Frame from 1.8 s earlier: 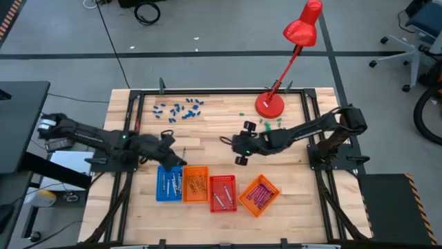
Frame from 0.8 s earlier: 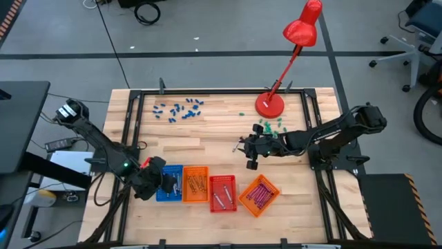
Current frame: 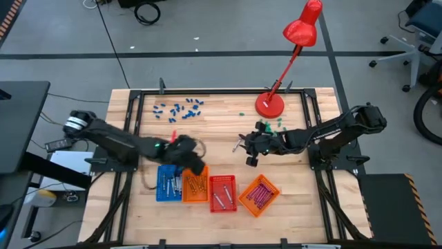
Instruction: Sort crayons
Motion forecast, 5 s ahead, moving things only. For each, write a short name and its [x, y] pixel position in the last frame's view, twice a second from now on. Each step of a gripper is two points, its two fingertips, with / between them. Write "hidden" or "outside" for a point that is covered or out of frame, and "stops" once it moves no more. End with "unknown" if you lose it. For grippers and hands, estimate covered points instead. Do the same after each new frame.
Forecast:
robot's left gripper: [197, 155]/[200, 158] [223, 142]/[225, 146] [237, 141]/[239, 144] [238, 142]/[240, 146] [234, 146]/[235, 147] [224, 145]/[224, 146] [208, 150]/[208, 151] [180, 171]/[181, 172] [167, 180]/[168, 181] [170, 182]/[174, 185] [192, 159]/[195, 164]
robot's right gripper: [239, 145]/[241, 139] [247, 144]/[249, 138] [255, 145]/[257, 139] [259, 146]/[261, 140] [259, 147]/[260, 141] [259, 147]/[260, 141] [258, 147]/[260, 141] [256, 148]/[258, 142] [255, 151]/[257, 145] [254, 151]/[255, 145] [244, 150]/[244, 144]

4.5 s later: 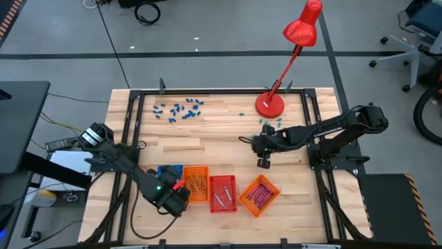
robot's left gripper: [170, 182]/[174, 185] [192, 159]/[195, 164] [185, 131]/[188, 135] [201, 123]/[201, 129] [204, 125]/[204, 130] [190, 120]/[191, 124] [181, 121]/[182, 125] [172, 119]/[173, 122] [167, 118]/[167, 118] stops
robot's right gripper: [254, 151]/[255, 145] [244, 150]/[244, 144] [248, 134]/[249, 128] [256, 125]/[257, 119] [267, 120]/[269, 114] [279, 112]/[281, 106] [281, 108]/[284, 102] [283, 106]/[286, 101] [289, 103]/[291, 99] stops

